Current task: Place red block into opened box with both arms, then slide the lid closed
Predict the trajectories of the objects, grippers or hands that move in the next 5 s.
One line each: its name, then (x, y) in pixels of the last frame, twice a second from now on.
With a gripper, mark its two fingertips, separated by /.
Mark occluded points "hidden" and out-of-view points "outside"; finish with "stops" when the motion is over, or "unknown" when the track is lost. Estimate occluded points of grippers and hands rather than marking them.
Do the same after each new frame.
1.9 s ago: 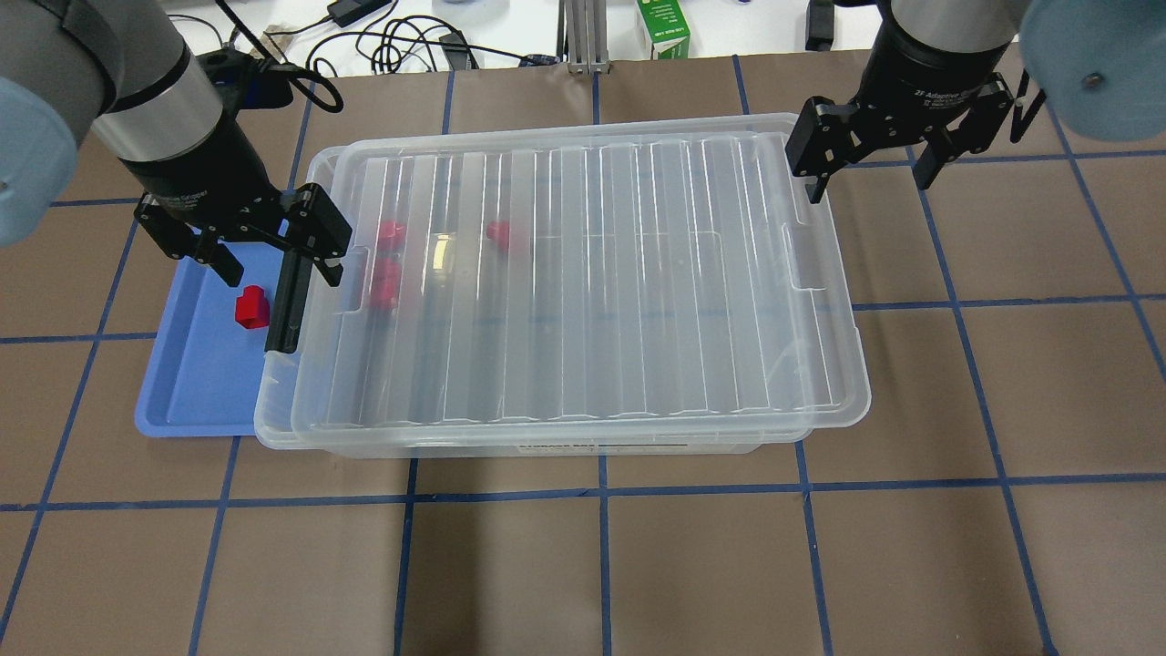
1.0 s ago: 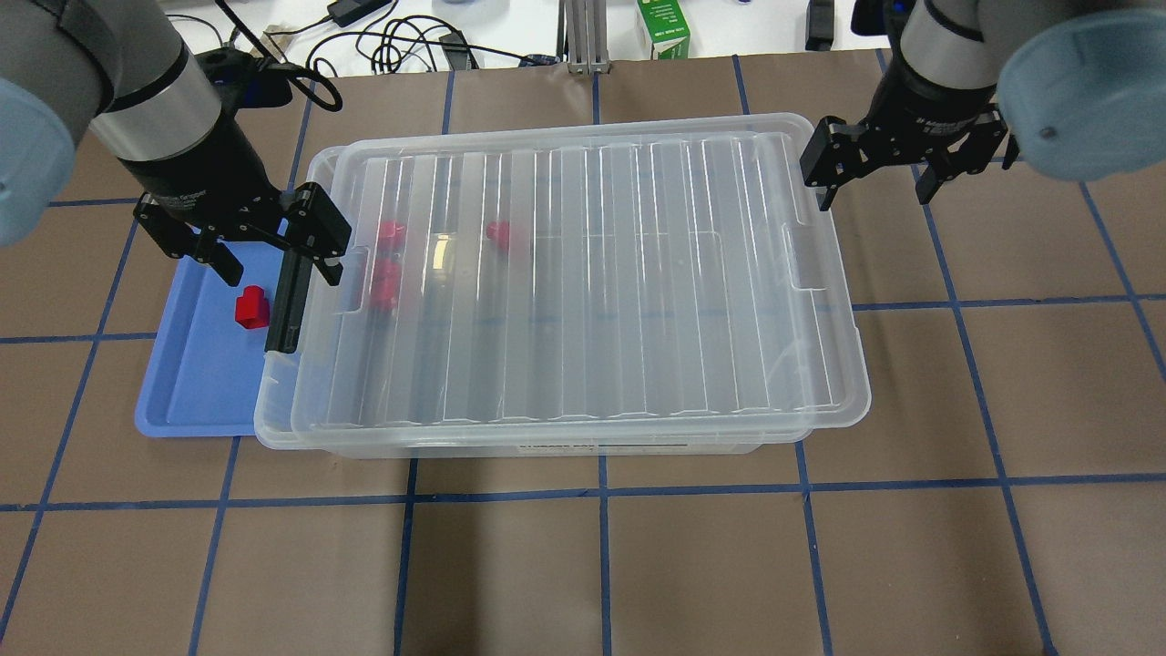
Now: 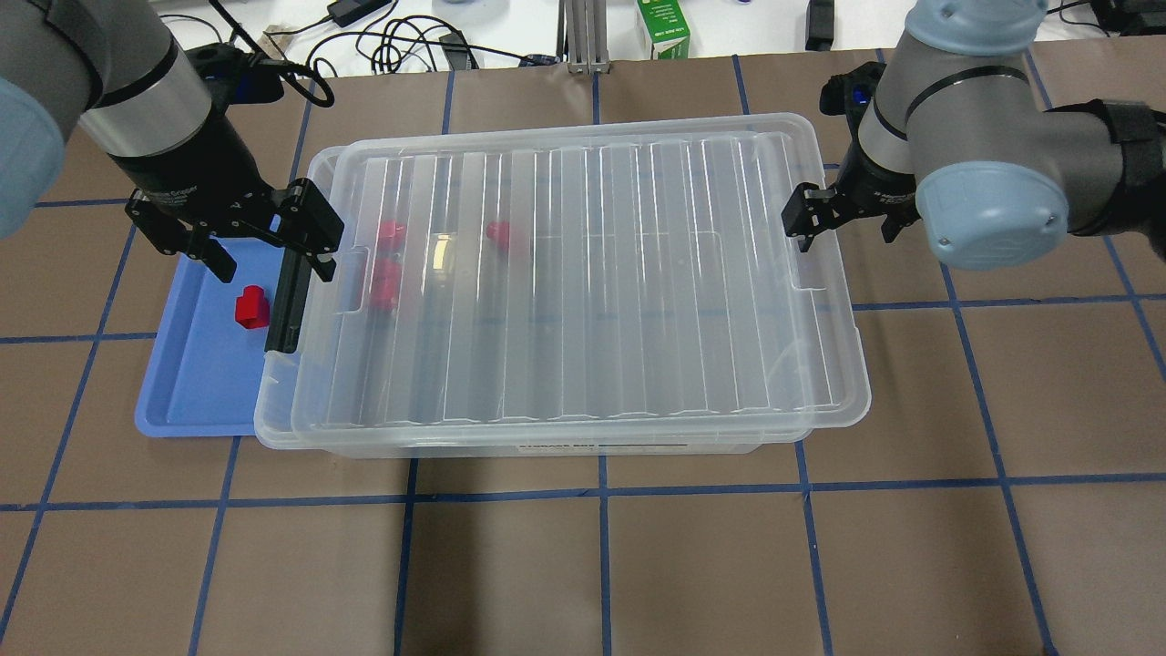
clear plastic lid: (574, 281) (600, 281) (627, 281) (673, 279) (723, 278) (752, 281) (762, 281) (764, 281) (771, 281) stops
red block: (251, 308) (251, 308) (251, 308) (251, 308) (251, 308) (251, 308) (251, 308) (247, 309) (219, 240) (203, 177) (304, 193)
robot's left gripper: (237, 275)/(328, 273) (177, 265)/(266, 258) (95, 260)/(173, 260) (134, 281)/(200, 281) (180, 301)/(238, 300) (209, 311)/(266, 307) (228, 317)/(277, 313) (241, 311)/(262, 309) (206, 255)/(229, 254) (198, 181)/(225, 181) (300, 197)/(328, 196)
robot's right gripper: (805, 243)/(883, 235) (825, 243)/(902, 234) (872, 236)/(949, 226) (921, 234)/(1000, 224) (969, 237)/(1048, 224) (998, 242)/(1076, 227) (1010, 244)/(1088, 228) (1013, 244)/(1091, 227) (1021, 244)/(1101, 228) (1035, 233)/(1118, 218) (1090, 193)/outside

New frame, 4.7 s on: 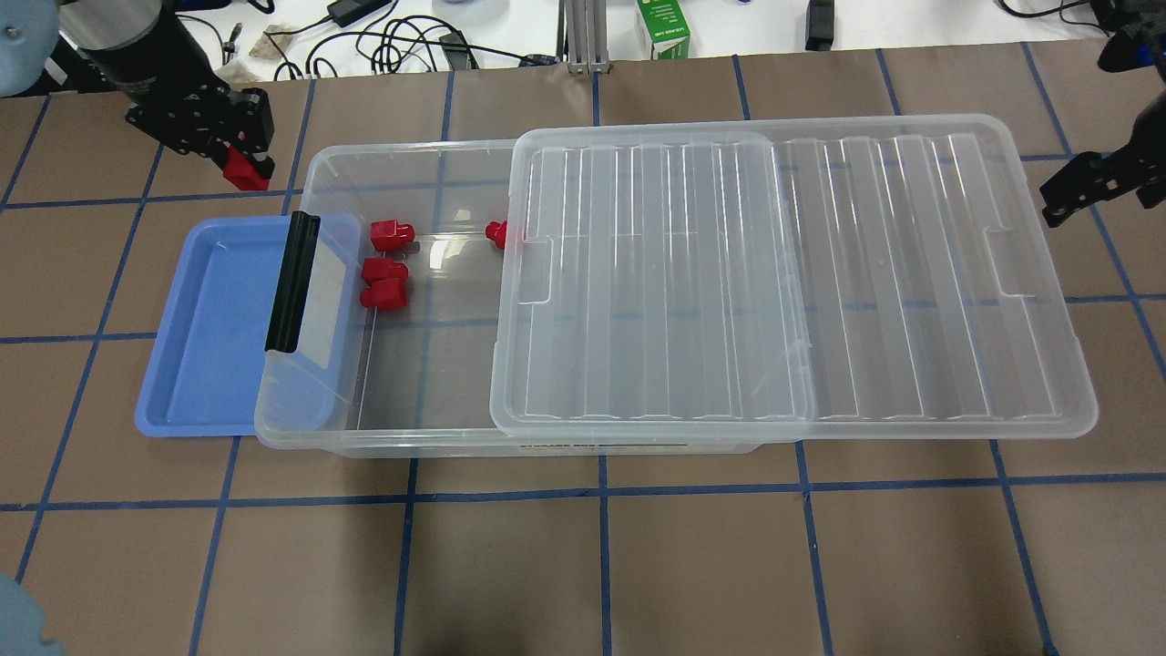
red block: (244, 169) (346, 216) (387, 270) (405, 297) (415, 308) (422, 319) stops
robot's left gripper: (238, 175)/(266, 174) (343, 222)/(371, 221) (385, 278)/(410, 278) (402, 302)/(426, 301) (413, 315)/(435, 314) (418, 327)/(441, 326) (419, 331)/(443, 331) (398, 325)/(457, 323) (384, 297)/(446, 296) (334, 249)/(405, 248) (257, 218)/(346, 218)
robot's right gripper: (1052, 218)/(1140, 202) (1120, 184)/outside (1069, 178)/outside (884, 162)/(988, 161) (839, 168)/(939, 170) (836, 170)/(936, 172) (837, 171)/(936, 173) (839, 170)/(938, 171) (894, 164)/(995, 159) (1075, 160)/outside outside

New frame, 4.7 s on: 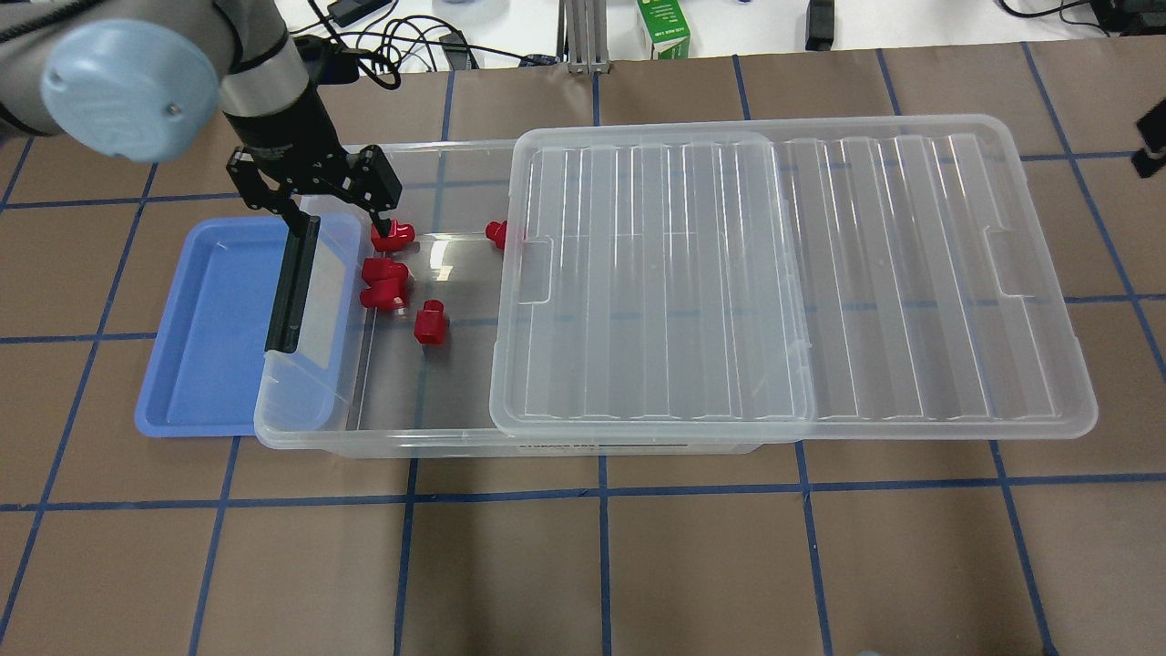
clear plastic lid: (778, 281) (778, 281) (775, 281) (722, 281) (675, 281) (629, 281) (578, 282) (568, 282) stops
robot's left gripper: (292, 227)/(373, 227) (249, 232)/(340, 233) (256, 251)/(349, 253) (242, 268)/(336, 274) (235, 279)/(330, 286) (241, 274)/(335, 279) (257, 276)/(349, 278) stops
robot's right gripper: outside (1148, 246)/outside (1086, 281)/outside (1001, 268)/(1081, 261) (932, 263)/(1011, 257) (872, 253)/(950, 249) (842, 252)/(919, 246) (847, 230)/(926, 222) (894, 201)/(990, 191) (873, 203)/(976, 194) (825, 205)/(930, 197)

